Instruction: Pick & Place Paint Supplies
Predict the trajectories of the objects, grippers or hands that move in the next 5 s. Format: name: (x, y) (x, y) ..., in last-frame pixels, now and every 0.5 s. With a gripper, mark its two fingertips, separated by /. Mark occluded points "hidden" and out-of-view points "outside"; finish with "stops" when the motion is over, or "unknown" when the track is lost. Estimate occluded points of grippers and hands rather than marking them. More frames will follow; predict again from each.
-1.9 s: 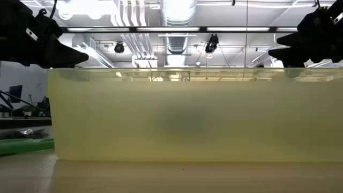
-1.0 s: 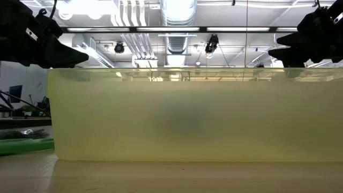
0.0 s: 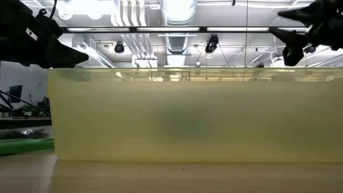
robot's left gripper: (88, 59)/(87, 58) (88, 59)/(87, 58) (91, 39)/(91, 38) outside outside outside outside outside outside outside outside
robot's right gripper: (276, 15)/(268, 29) outside/(275, 3) outside outside outside outside outside (244, 13)/(247, 18) (240, 63)/(251, 66) (238, 98)/(250, 102) (245, 112)/(258, 114)

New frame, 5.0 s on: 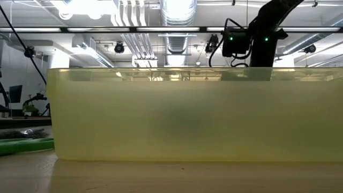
robot's right gripper: (245, 112)/(258, 114) (242, 117)/(255, 120) (243, 123)/(256, 125) (244, 126)/(254, 127) (239, 110)/(246, 112) (206, 22)/(209, 29) outside outside outside outside outside

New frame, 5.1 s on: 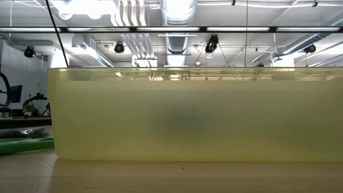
dark paint bottle: hidden hidden hidden hidden hidden (165, 23) (172, 67) (172, 81) hidden hidden hidden
robot's left gripper: outside outside outside outside outside (163, 10)/(157, 7) (173, 57)/(169, 56) (177, 75)/(173, 74) (174, 90)/(172, 90) (173, 93)/(170, 94) (165, 50)/(160, 47)

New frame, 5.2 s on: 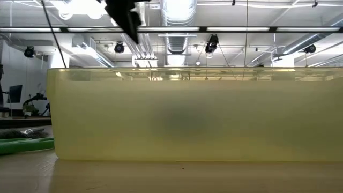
robot's left gripper: (135, 45)/(130, 39) (90, 84)/(102, 80) (100, 110)/(112, 107) (100, 120)/(112, 117) (90, 118)/(105, 115) (88, 129)/(103, 125) (95, 117)/(103, 114) (97, 12)/outside outside outside outside

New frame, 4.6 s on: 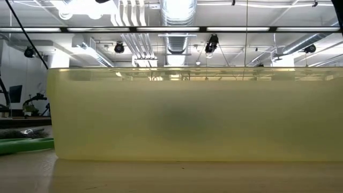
red paint bottle: hidden hidden hidden hidden hidden (191, 48) (188, 79) (188, 92) hidden hidden hidden
robot's left gripper: outside outside outside outside (82, 3)/outside (92, 19)/outside stops
robot's right gripper: outside outside outside outside outside (192, 31)/(192, 38) (188, 62)/(189, 67) (187, 75)/(188, 79) (187, 82)/(188, 85) (186, 94)/(188, 96) (187, 94)/(188, 97)

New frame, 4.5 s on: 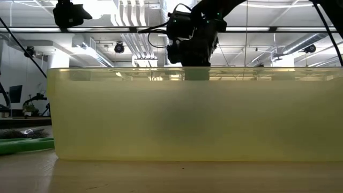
yellow paint bottle: hidden hidden hidden hidden hidden hidden hidden hidden hidden (87, 64) (123, 17)
robot's left gripper: (91, 20)/outside (90, 20)/outside (91, 20)/outside (91, 21)/outside (85, 55)/(61, 43) (110, 101)/(85, 103) (117, 118)/(91, 122) (104, 131)/(77, 134) (82, 128)/(67, 128) (81, 84)/(68, 82) (119, 34)/(113, 28)
robot's right gripper: (186, 94)/(188, 96) (187, 94)/(188, 97) (184, 87)/(186, 92) (182, 72)/(185, 79) (191, 21)/(194, 32) outside/(206, 8) outside/(208, 5) outside/(208, 5) outside/(208, 5) outside outside

